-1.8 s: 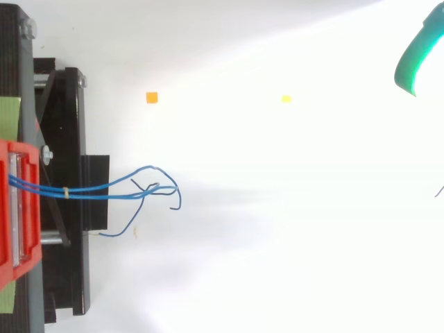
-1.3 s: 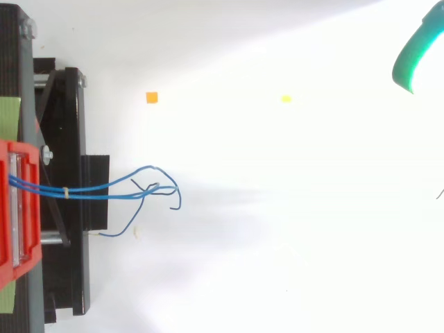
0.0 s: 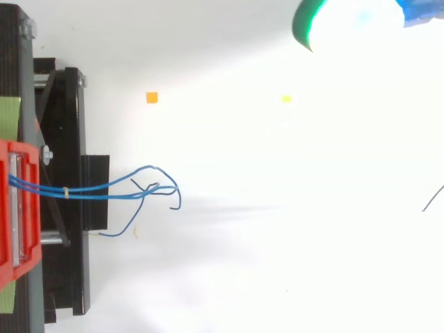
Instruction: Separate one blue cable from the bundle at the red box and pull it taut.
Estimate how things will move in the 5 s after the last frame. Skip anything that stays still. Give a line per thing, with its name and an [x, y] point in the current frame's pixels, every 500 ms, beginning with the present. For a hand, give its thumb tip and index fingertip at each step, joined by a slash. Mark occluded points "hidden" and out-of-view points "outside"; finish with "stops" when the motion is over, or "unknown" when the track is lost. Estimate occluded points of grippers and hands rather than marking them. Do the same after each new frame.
robot hand with glowing fingertips: [443, 170]/[321, 57] [371, 188]/[256, 84] [298, 205]/[191, 111] [244, 214]/[149, 131] [203, 217]/[123, 145] [162, 219]/[97, 159] [156, 224]/[93, 172] [158, 223]/[96, 177] [155, 225]/[95, 185] [149, 232]/[92, 199] [144, 235]/[91, 210]

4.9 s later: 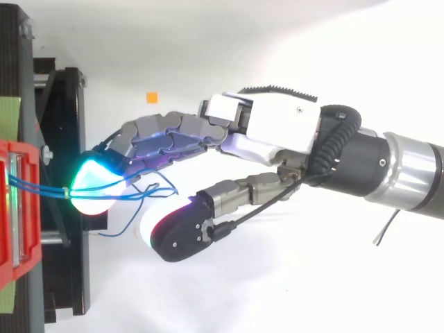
blue cable with tape marker: [108, 184] [113, 183] [119, 187] [118, 187] [109, 187] [109, 187] [110, 185] [124, 178] [123, 155] [123, 160] [121, 166]
blue cable with curved end: [98, 200] [104, 199] [112, 203] [107, 206] [93, 208] [98, 213] [100, 214] [121, 212] [121, 190] [111, 203] [109, 203]
blue cable with kinked end: [108, 194] [110, 194] [114, 200] [112, 205] [105, 205] [106, 208] [105, 210] [119, 209] [120, 186] [117, 194] [115, 196]
robot hand with glowing fingertips: [144, 237]/[90, 210] [145, 228]/[94, 209] [140, 225]/[102, 219] [126, 219]/[95, 222] [102, 217]/[77, 223] [102, 221]/[76, 227] [115, 247]/[79, 239] [108, 249]/[80, 243] [103, 205]/[78, 224] [111, 226]/[83, 229] [113, 232]/[89, 230]

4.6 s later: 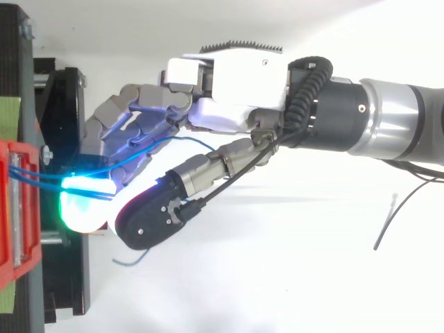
blue cable with tape marker: [123, 161] [120, 168] [118, 174] [118, 176] [117, 179] [118, 180] [117, 179] [116, 179] [117, 180] [119, 182] [120, 183]
blue cable with curved end: [110, 205] [109, 202] [108, 199] [108, 199] [107, 202] [104, 203] [103, 206] [101, 212] [99, 215] [96, 219] [91, 229]
blue cable with kinked end: [117, 196] [115, 196] [113, 195] [113, 196] [113, 199] [112, 202] [111, 204] [110, 210] [110, 215] [109, 219] [107, 231]
robot hand with glowing fingertips: [113, 230]/[84, 230] [113, 233]/[90, 230] [118, 239]/[98, 230] [124, 234]/[108, 227] [116, 221]/[109, 227] [126, 247]/[110, 227] [123, 243]/[106, 227] [119, 239]/[102, 228] [121, 232]/[99, 229] [120, 221]/[97, 228] [134, 250]/[105, 229]

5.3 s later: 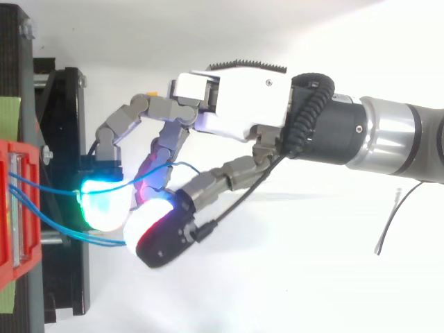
blue cable with tape marker: [121, 185] [122, 183] [124, 177] [123, 176] [122, 175] [123, 170] [123, 159] [123, 155] [123, 157] [124, 159] [124, 162]
blue cable with curved end: [87, 230] [90, 226] [95, 219] [92, 222] [91, 224] [92, 223] stops
robot hand with glowing fingertips: [131, 250]/[105, 228] [132, 255]/[107, 229] [140, 262]/[103, 232] [131, 243]/[97, 230] [131, 239]/[91, 225] [131, 217]/[94, 213] [126, 184]/[96, 193] [120, 169]/[95, 186] [115, 167]/[93, 188] [111, 168]/[91, 190] [110, 181]/[89, 196]

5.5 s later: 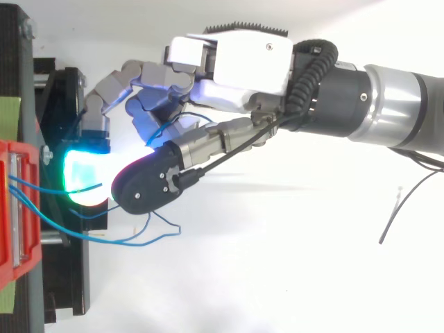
blue cable with tape marker: [124, 165] [127, 182] [129, 198] [132, 214] [137, 220] [139, 220] [132, 205] [128, 194] [129, 181] stops
blue cable with curved end: [93, 221] [92, 225] [92, 230] [91, 234] [90, 236] [89, 235] stops
blue cable with kinked end: [108, 231] [106, 237] [105, 243] [103, 249] [101, 254] [101, 259] [101, 258] [102, 253] stops
robot hand with glowing fingertips: [109, 195]/[87, 203] [114, 216]/[95, 222] [118, 238]/[103, 242] [123, 259]/[111, 262] [131, 268]/[120, 270] [140, 275]/[125, 276] [143, 279]/[125, 276] [141, 263]/[115, 260] [134, 224]/[106, 227] [133, 218]/[103, 222] [124, 211]/[103, 222]

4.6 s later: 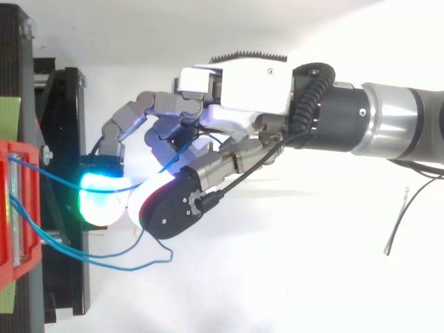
blue cable with tape marker: [129, 179] [132, 180] [135, 183] [135, 183] [133, 183] [137, 188] [139, 181] [139, 166] [138, 165] [137, 169] [136, 172]
robot hand with glowing fingertips: [133, 219]/[102, 223] [122, 210]/[103, 222] [126, 206]/[104, 228] [121, 207]/[108, 228] [124, 215]/[109, 231] [136, 228]/[119, 239] [136, 205]/[128, 232] [128, 170]/[117, 199] [124, 166]/[109, 197] [125, 184]/[109, 204] [128, 205]/[111, 212]

